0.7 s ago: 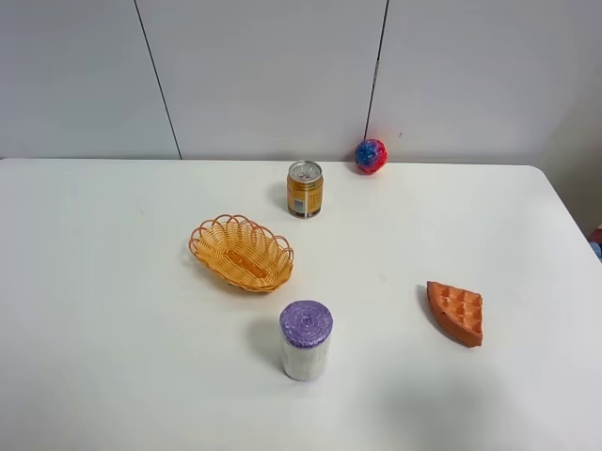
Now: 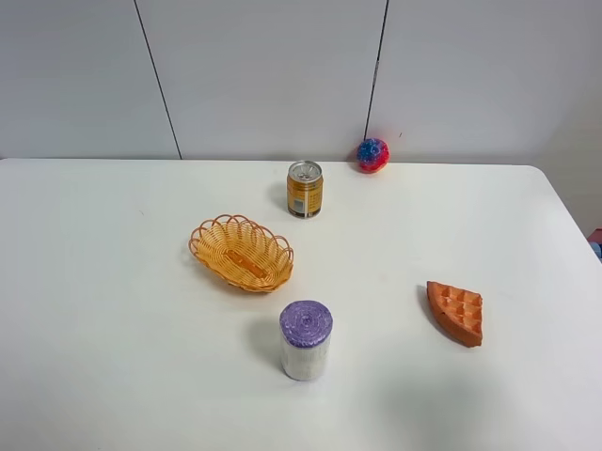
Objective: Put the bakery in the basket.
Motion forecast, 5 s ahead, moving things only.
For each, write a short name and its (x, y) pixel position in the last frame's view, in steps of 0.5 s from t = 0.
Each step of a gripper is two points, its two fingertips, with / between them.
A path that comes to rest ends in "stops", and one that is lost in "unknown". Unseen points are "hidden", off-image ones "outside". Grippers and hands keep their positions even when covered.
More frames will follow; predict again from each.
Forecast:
orange-brown waffle wedge: (456, 313) (456, 313) (456, 313) (456, 313) (458, 313) (452, 276) (380, 205) (296, 206) (247, 249) (236, 256) (236, 256)
black robot gripper: outside (477, 282)/(470, 269) (460, 300)/(452, 282) (438, 322)/(430, 298) (437, 329)/(430, 304) (431, 290)/(429, 265) (357, 217)/(356, 189) (274, 214)/(267, 189) (224, 247)/(211, 224) (230, 196)/(219, 165) (312, 59)/(305, 44)

